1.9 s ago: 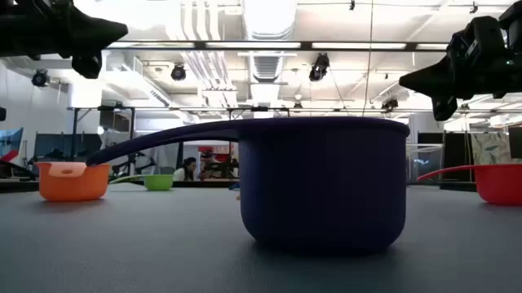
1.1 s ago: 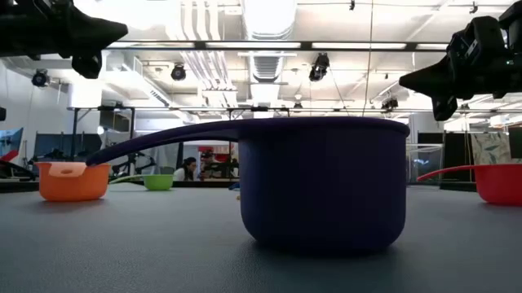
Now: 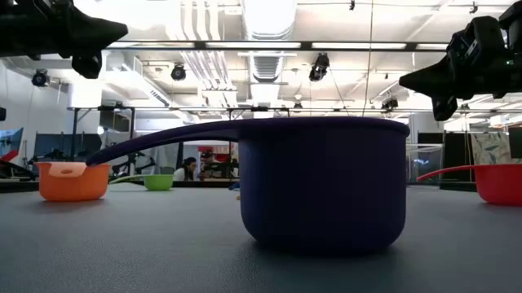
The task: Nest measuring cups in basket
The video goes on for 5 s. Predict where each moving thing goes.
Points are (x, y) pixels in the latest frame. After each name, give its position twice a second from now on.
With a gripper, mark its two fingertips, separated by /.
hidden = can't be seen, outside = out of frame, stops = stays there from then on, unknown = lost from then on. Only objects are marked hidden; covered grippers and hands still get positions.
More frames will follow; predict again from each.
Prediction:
robot's left gripper: (126, 31)/(126, 31) (126, 31)/(126, 31) (126, 31)/(126, 31) (126, 31)/(126, 31) (128, 30)/(128, 30) (139, 57)/(139, 57) (124, 121)/(124, 121) (115, 139)/(115, 139) (139, 124)/(140, 123) (136, 139)/(151, 136) (98, 151)/(119, 151)

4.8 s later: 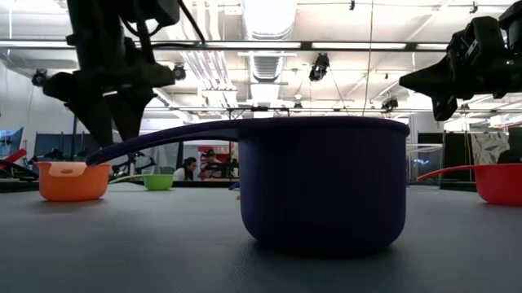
orange measuring cup: (73, 181) (73, 181) (115, 160) (186, 126) (257, 92) (290, 97) (299, 127) (307, 158) (308, 165) stops
robot's left gripper: (109, 151)/(130, 150) (86, 160)/(104, 162) (99, 173)/(106, 173) (179, 107)/(180, 107) (263, 76)/(263, 76) (275, 73)/(275, 73) outside (295, 73)/(301, 61) (335, 70)/(386, 11) (340, 147)/(387, 134) (326, 166)/(347, 163)

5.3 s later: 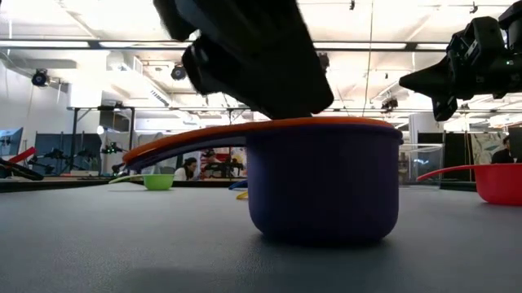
purple measuring cup: (313, 180) (308, 178) (282, 163) (239, 134) (211, 132) (192, 147) (180, 157) (190, 178) stops
orange measuring cup: (310, 166) (304, 164) (278, 152) (236, 127) (208, 126) (190, 142) (179, 153) (189, 173) stops
robot's left gripper: (312, 124)/(327, 104) (341, 105)/(361, 71) (300, 193)/(309, 191) (258, 169)/(259, 169) (213, 124)/(213, 124) (183, 153)/(183, 153) (185, 160)/(185, 160) (183, 156)/(182, 154) (205, 93)/(202, 87) (216, 55)/(213, 48) (236, 31)/(236, 25)

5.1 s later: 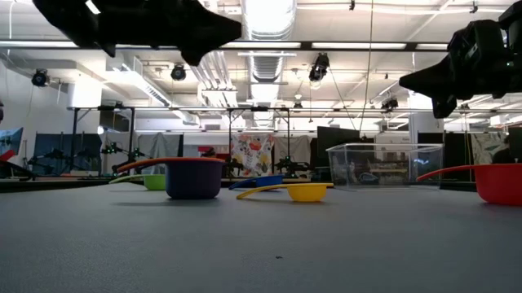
red measuring cup: (499, 182) (499, 182) (499, 182) (499, 182) (499, 182) (499, 182) (499, 182) (499, 182) (499, 182) (498, 182) (406, 156)
robot's left gripper: (242, 34)/(242, 28) (264, 58)/(267, 54) (230, 67)/(235, 64) (235, 41)/(239, 36) (228, 49)/(231, 44) (216, 54)/(218, 47) (217, 52)/(219, 45) (217, 53)/(219, 45) (217, 53)/(219, 46) (217, 53)/(219, 46) (218, 47)/(218, 39)
robot's right gripper: (401, 95)/(401, 95) (400, 90)/(400, 90) (396, 76)/(396, 76) (394, 66)/(394, 66) (392, 90)/(392, 90) (413, 130)/(413, 130) (458, 132)/(456, 137) (499, 154)/(490, 156) (514, 169)/(513, 170) (515, 171)/(515, 171) (409, 116)/(409, 116)

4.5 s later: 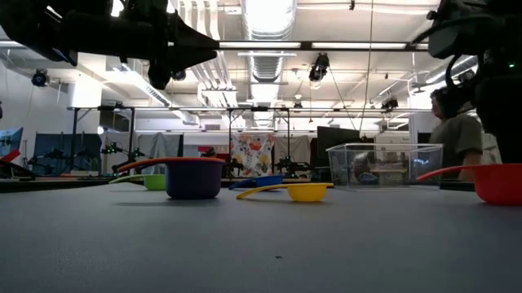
red measuring cup: (498, 182) (406, 156) (313, 129) (252, 117) (211, 114) (198, 132) (192, 147) (191, 168) stops
robot's left gripper: (217, 53)/(219, 46) (218, 47)/(218, 39) (204, 36)/(204, 28) (187, 22)/(188, 15) (171, 27)/(171, 22) (171, 29)/(171, 23) (172, 31)/(173, 25) (174, 32)/(174, 27) (176, 37)/(176, 32) (186, 44)/(186, 38) (192, 49)/(193, 43)
robot's right gripper: (515, 171)/(515, 171) (409, 116)/(409, 116) (311, 111)/(311, 111) (257, 115)/(257, 115) (223, 112)/(223, 112) (216, 135)/(216, 135) (216, 134)/(215, 136) (222, 127)/(221, 131) (270, 103)/(268, 109) (397, 73)/(390, 82) outside

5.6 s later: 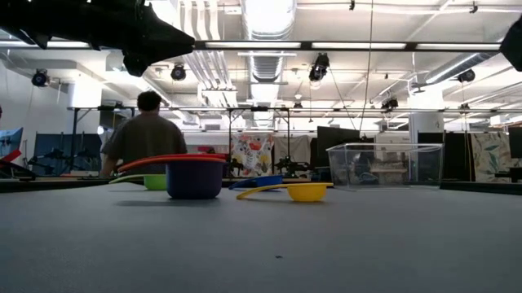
teal measuring cup: hidden hidden hidden hidden (385, 93) (260, 92) (210, 117) (200, 140) (197, 154) (195, 163) (195, 163)
robot's left gripper: (193, 48)/(194, 42) (194, 40)/(195, 34) (194, 39)/(195, 34) (194, 40)/(195, 35) (186, 50)/(188, 46) (167, 51)/(168, 47) (159, 38)/(160, 33) (158, 37)/(159, 33) (156, 53)/(158, 49) (158, 82)/(161, 78) (165, 121)/(169, 119)
robot's right gripper: outside outside outside outside (356, 90)/(356, 90) (259, 98)/(259, 98) (217, 111)/(217, 111) (212, 138)/(212, 139) (234, 111)/(233, 116) (273, 71)/(270, 78) (305, 53)/(300, 61)

